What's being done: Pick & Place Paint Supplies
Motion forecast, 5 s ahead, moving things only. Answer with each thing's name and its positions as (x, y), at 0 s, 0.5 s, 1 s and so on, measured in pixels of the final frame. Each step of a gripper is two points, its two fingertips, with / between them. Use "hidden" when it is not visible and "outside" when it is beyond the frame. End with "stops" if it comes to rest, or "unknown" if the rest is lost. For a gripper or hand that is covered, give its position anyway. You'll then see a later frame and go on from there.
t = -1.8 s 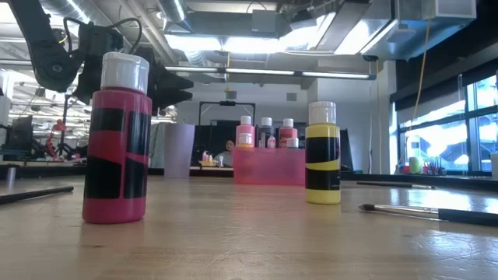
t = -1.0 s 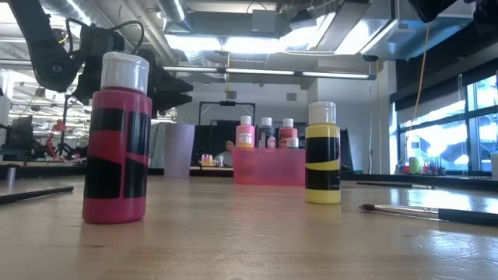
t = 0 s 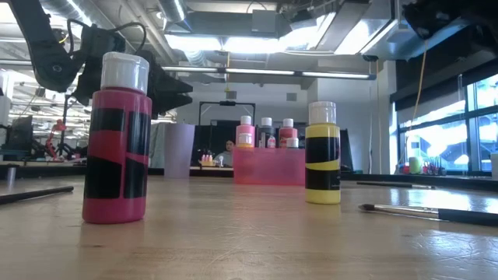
purple paint bottle: hidden hidden hidden hidden (336, 58) (310, 64) (294, 85) (295, 99) (295, 115) (295, 132) (297, 139)
robot's right gripper: outside outside outside outside (371, 36)/(380, 54) (303, 40)/(313, 56) (292, 66)/(304, 75) (292, 85)/(304, 92) (290, 101)/(302, 107) (289, 119)/(302, 123) (293, 125)/(306, 127)

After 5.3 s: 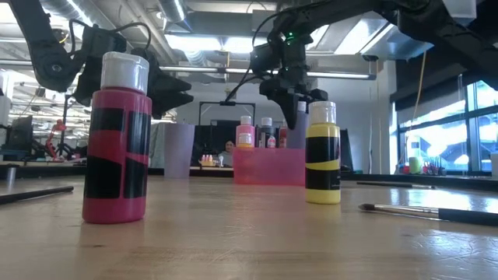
robot's right gripper: (292, 127)/(304, 128) (289, 131)/(300, 132) (289, 131)/(301, 132) (294, 135)/(307, 137) (295, 140)/(307, 141) (291, 141)/(303, 142) (287, 143)/(302, 144) (291, 143)/(305, 143) (291, 143)/(304, 142) (281, 122)/(295, 122) (280, 97)/(293, 97)

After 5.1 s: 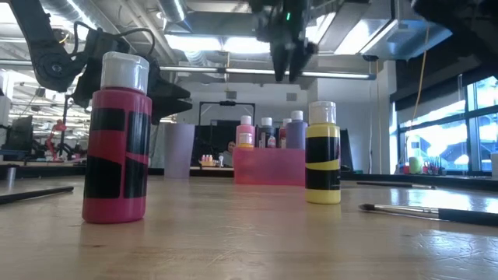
robot's right gripper: (280, 83)/(292, 84) (275, 37)/(283, 53) (362, 41)/(366, 54) (425, 98)/(431, 104) (415, 143)/(427, 146) (412, 162)/(426, 165) (412, 166)/(426, 166) (426, 179)/(439, 177) (427, 191)/(438, 188) stops

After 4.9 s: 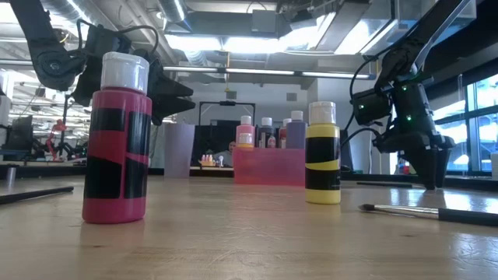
thin black paintbrush: (395, 185) (395, 185) (395, 185) (395, 185) (395, 185) (395, 185) (395, 185) (395, 185) (395, 185) (386, 175) (401, 138)
robot's left gripper: (195, 104)/(193, 93) (196, 103)/(194, 92) (196, 103)/(194, 92) (196, 103)/(194, 92) (197, 103)/(194, 91) (197, 103)/(194, 91) (197, 103)/(194, 91) (197, 103)/(194, 91) (197, 103)/(194, 91) (197, 103)/(194, 91) (201, 70)/(194, 61)
robot's right gripper: (426, 191)/(435, 189) (425, 191)/(433, 189) (420, 191)/(428, 190) (422, 192)/(430, 190) (422, 191)/(429, 190) (423, 191)/(430, 190) (424, 191)/(428, 191) (425, 191)/(425, 191) (424, 191)/(424, 191) (413, 171)/(413, 171) (433, 126)/(433, 126)

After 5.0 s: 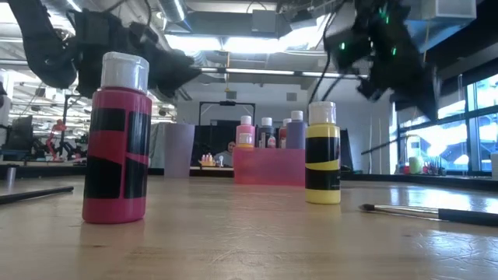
thin black paintbrush: (401, 138) (363, 24) (275, 15) (249, 23) (233, 23) (226, 24) (222, 21) (221, 22) (220, 25) (218, 26) (211, 25)
robot's left gripper: (201, 70)/(194, 61) (199, 43)/(187, 37) outside outside outside outside/(186, 9) outside/(201, 12) (215, 1)/(213, 28) (224, 16)/(221, 42) (224, 25)/(223, 33) (218, 30)/(218, 32)
robot's right gripper: (433, 126)/(433, 126) (402, 58)/(402, 58) (308, 29)/(308, 29) (285, 42)/(285, 42) (259, 32)/(259, 32) (251, 38)/(251, 38) (246, 32)/(246, 32) (246, 30)/(246, 30) (245, 33)/(245, 33) stops

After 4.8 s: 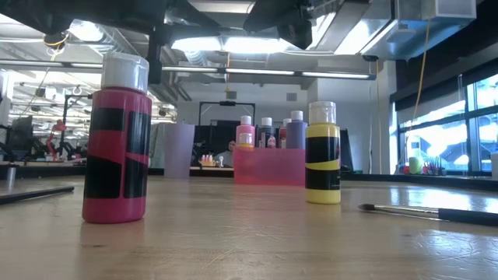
thin black paintbrush: (214, 26) (207, 23) (189, 22) (164, 23) (174, 62) (177, 79) (191, 91) (191, 103) (187, 107) (187, 108) (178, 146)
robot's left gripper: (220, 27)/(220, 29) (213, 26)/(213, 28) (199, 18)/(200, 18) (170, 20)/(170, 20) (181, 63)/(182, 62) (183, 79)/(183, 79) (200, 81)/(201, 81) (198, 100)/(199, 99) (192, 106)/(193, 106) stops
robot's right gripper: (246, 33)/(246, 33) (249, 33)/(253, 44) (253, 10)/(256, 31) (234, 46)/(239, 60) (233, 23)/(231, 44) (235, 26)/(232, 46) (236, 29)/(233, 48) stops

